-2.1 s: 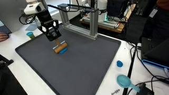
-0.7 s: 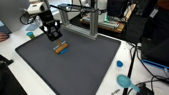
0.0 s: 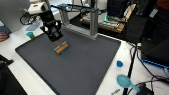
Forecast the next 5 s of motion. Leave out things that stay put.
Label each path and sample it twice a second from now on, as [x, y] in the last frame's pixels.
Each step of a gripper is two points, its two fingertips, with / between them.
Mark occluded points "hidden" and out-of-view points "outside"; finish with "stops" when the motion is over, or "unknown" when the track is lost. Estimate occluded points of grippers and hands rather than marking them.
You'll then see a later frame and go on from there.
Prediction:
wooden roller with black mount: [60, 44] [61, 45] [63, 47] [62, 46] [61, 44] [59, 42] [57, 41] [59, 42] stops
gripper: [54, 38]/[59, 35] [56, 39]/[61, 36] [58, 41]/[63, 38] [54, 39]/[59, 37] [56, 38]/[61, 35] [52, 35]/[58, 32] [52, 35]/[58, 33] [54, 38]/[60, 35] stops

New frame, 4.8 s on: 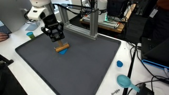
wooden roller with black mount: [60, 43] [60, 43] [60, 43] [59, 42] [60, 40] [63, 33] [68, 24] [74, 16] [76, 14] [78, 12] [81, 13]
gripper: [55, 38]/[60, 36] [55, 38]/[60, 37] [54, 38]/[60, 37] [54, 38]/[60, 36] [53, 36]/[59, 36] [55, 31]/[61, 30] [61, 11]/[68, 10] [71, 5]/[77, 5] [71, 3]/[76, 4] [74, 3]/[78, 3] [77, 4]/[82, 5]

